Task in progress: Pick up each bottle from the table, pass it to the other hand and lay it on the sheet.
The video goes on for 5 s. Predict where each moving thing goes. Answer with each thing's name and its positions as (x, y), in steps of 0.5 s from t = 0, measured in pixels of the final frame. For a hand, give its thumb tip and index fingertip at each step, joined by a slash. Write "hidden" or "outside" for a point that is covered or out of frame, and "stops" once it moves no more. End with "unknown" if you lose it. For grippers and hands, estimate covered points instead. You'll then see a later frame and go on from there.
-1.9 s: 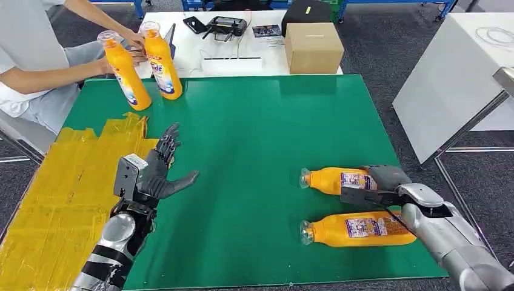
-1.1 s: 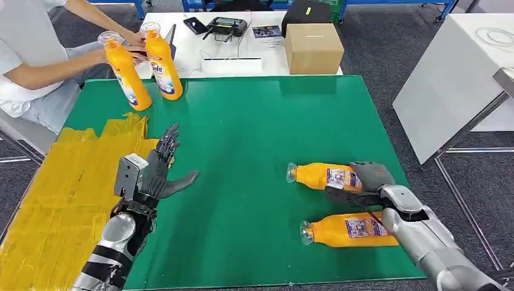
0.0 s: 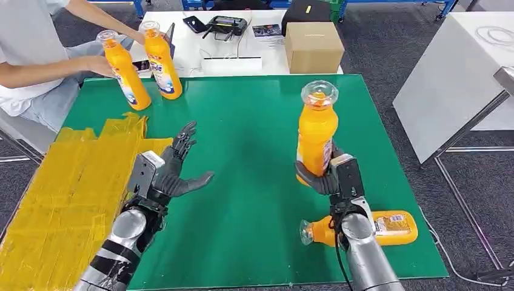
orange juice bottle: (316, 137) (251, 154) (239, 158) (231, 159) (227, 160) (220, 155) (203, 145) (167, 135) (144, 144) (128, 156) (111, 167)
left robot hand: (213, 174)/(195, 122) (230, 172)/(216, 117) (236, 175)/(224, 124) (240, 180)/(232, 125) (243, 180)/(235, 132) (237, 172)/(222, 135) (220, 157)/(196, 126) (187, 147)/(161, 120) (165, 156)/(153, 124) (150, 167)/(141, 135) (132, 177)/(126, 146)
right robot hand: (296, 164)/(328, 143) (243, 183)/(267, 151) (234, 189)/(255, 155) (230, 194)/(249, 158) (227, 197)/(246, 160) (226, 197)/(244, 153) (224, 198)/(238, 137) (239, 191)/(264, 119) (267, 180)/(310, 105) (270, 178)/(317, 100) (263, 178)/(306, 99)
human hand on the left: (122, 64)/(128, 74) (122, 64)/(128, 74) (129, 63)/(139, 72) (138, 65)/(150, 70) (141, 66)/(152, 70) (141, 66)/(152, 70) (141, 66)/(152, 70) (139, 67)/(149, 71) (132, 68)/(141, 75) (137, 66)/(148, 71) (139, 66)/(151, 70)
human hand on the right: (149, 42)/(167, 38) (154, 35)/(167, 31) (157, 33)/(170, 26) stops

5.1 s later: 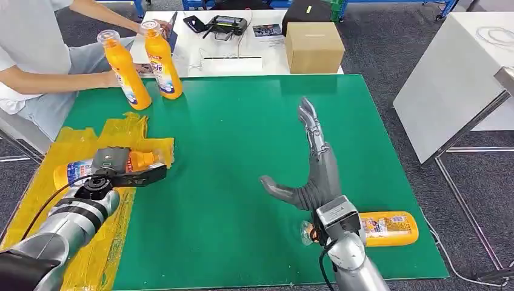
left robot hand: (128, 178)/(123, 148) (133, 178)/(134, 142) (140, 174)/(141, 135) (153, 169)/(144, 123) (165, 171)/(154, 123) (181, 184)/(170, 135) (187, 187)/(171, 137) (194, 186)/(178, 133) (200, 184)/(184, 129) (202, 181)/(186, 126) (202, 180)/(186, 126)
right robot hand: (262, 178)/(304, 99) (256, 180)/(296, 100) (255, 180)/(294, 102) (255, 182)/(293, 104) (257, 186)/(288, 114) (264, 195)/(279, 134) (309, 224)/(304, 172) (338, 228)/(332, 176) (359, 228)/(351, 177) (366, 242)/(342, 191) (372, 251)/(347, 203)
human hand on the left: (140, 66)/(151, 70) (140, 66)/(151, 70) (140, 65)/(151, 69) (140, 65)/(151, 69) (140, 65)/(151, 69) (140, 65)/(151, 69) (140, 65)/(151, 68) (140, 65)/(151, 69) (141, 65)/(152, 70) (145, 65)/(153, 73) (120, 74)/(128, 74)

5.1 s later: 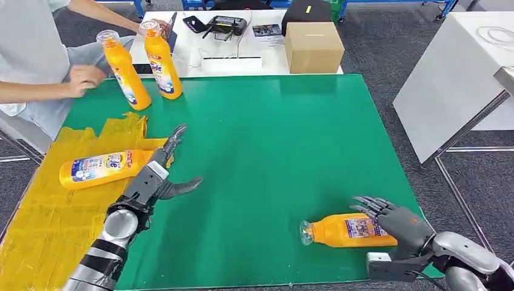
orange juice bottle: (111, 167) (102, 168) (109, 87) (111, 86) stops
orange juice bottle: (362, 229) (362, 229) (362, 229) (361, 227) (360, 225) (349, 213) (334, 174) (340, 134) (302, 139) (262, 149) (230, 161)
orange juice bottle: (126, 72) (126, 72) (133, 68) (134, 66) (136, 64) (137, 61) stops
left robot hand: (202, 179)/(186, 125) (202, 179)/(186, 125) (202, 179)/(186, 126) (203, 180)/(186, 127) (203, 181)/(187, 127) (206, 183)/(191, 129) (214, 188)/(204, 133) (230, 193)/(226, 135) (233, 189)/(231, 132) (236, 187)/(234, 131) (240, 191)/(237, 133)
right robot hand: (374, 252)/(350, 207) (373, 252)/(359, 206) (370, 248)/(364, 205) (370, 247)/(366, 206) (370, 245)/(368, 206) (360, 234)/(360, 195) (337, 200)/(350, 163) (313, 166)/(351, 145) (282, 174)/(315, 148) (252, 186)/(279, 153) (231, 200)/(253, 161)
human hand on the left: (96, 83)/(104, 76) (88, 138)/(82, 170) (115, 105)/(127, 114) (120, 90)/(135, 98) (125, 76)/(142, 83) (125, 66)/(139, 73) (120, 66)/(129, 74) stops

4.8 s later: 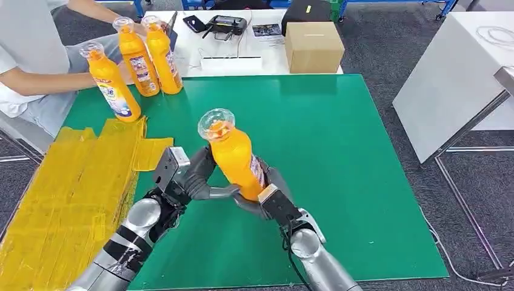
orange juice bottle: (236, 159) (222, 164) (220, 164) (219, 165) (218, 164) (187, 133) (158, 121) (149, 122) (120, 155) (111, 168) (116, 165)
left robot hand: (239, 189)/(234, 133) (240, 193)/(241, 133) (239, 191)/(237, 142) (237, 189)/(234, 151) (237, 188)/(233, 151) (207, 150)/(178, 121) (178, 137)/(145, 109) (162, 141)/(138, 102) (137, 166)/(128, 136) (128, 178)/(119, 148) (131, 177)/(126, 141)
right robot hand: (235, 197)/(259, 159) (225, 205)/(244, 164) (222, 204)/(242, 165) (220, 203)/(240, 166) (220, 203)/(240, 166) (222, 207)/(241, 143) (230, 197)/(258, 126) (235, 195)/(265, 124) (291, 170)/(349, 104) stops

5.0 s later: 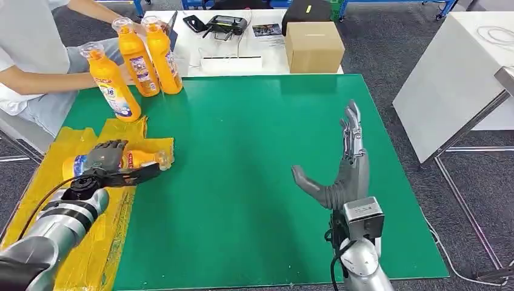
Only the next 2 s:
orange juice bottle: (116, 165) (118, 163) (121, 153) (120, 163) (118, 173)
left robot hand: (131, 177)/(126, 141) (133, 175)/(129, 138) (149, 167)/(133, 117) (164, 178)/(146, 125) (180, 189)/(159, 133)
right robot hand: (293, 168)/(352, 101) (292, 169)/(350, 101) (291, 170)/(348, 102) (294, 178)/(350, 115) (297, 187)/(352, 127)
human hand on the left: (122, 63)/(132, 72) (122, 63)/(132, 72) (122, 63)/(132, 72) (106, 85)/(112, 96) (90, 106)/(93, 119)

